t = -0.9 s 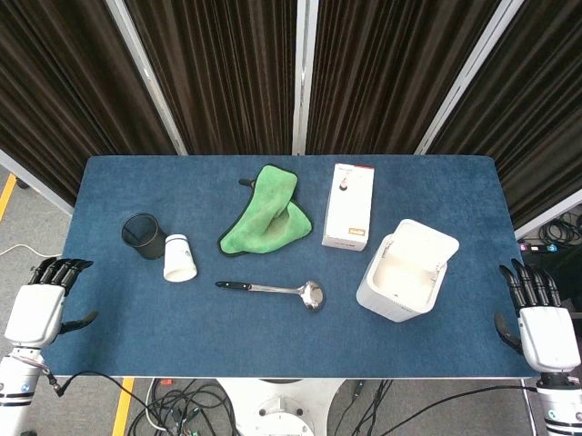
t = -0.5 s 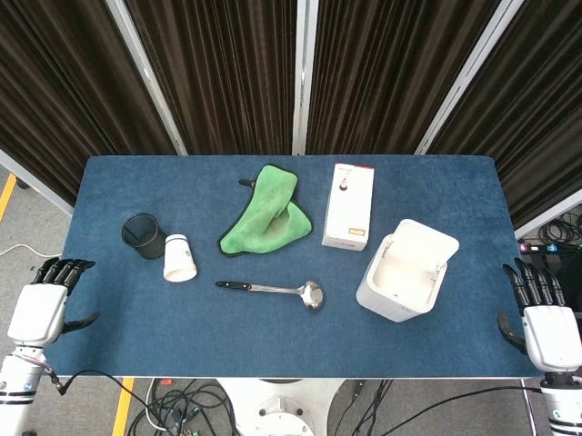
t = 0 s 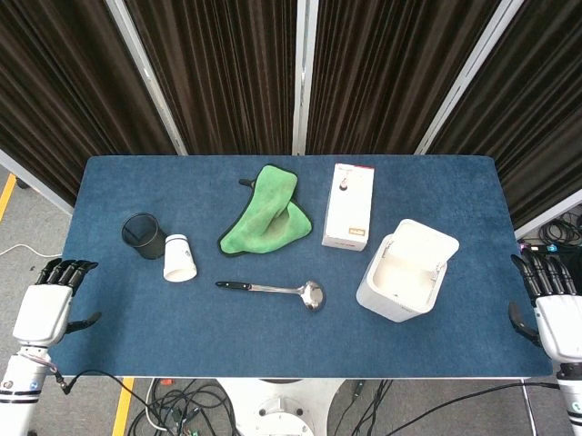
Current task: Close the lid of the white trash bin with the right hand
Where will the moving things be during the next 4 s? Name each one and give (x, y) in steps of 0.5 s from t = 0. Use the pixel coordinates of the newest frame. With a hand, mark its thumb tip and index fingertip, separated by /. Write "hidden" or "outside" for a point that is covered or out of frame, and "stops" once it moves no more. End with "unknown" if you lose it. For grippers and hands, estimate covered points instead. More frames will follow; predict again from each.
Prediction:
white trash bin lid: (423, 244) (423, 244) (423, 244) (421, 246) (415, 256) (409, 267) stops
right robot hand: (512, 303)/(512, 256) (500, 298)/(492, 235) (482, 285)/(465, 221) (465, 294)/(440, 230) (450, 314)/(415, 255) (437, 331)/(398, 274) (436, 329)/(397, 273) stops

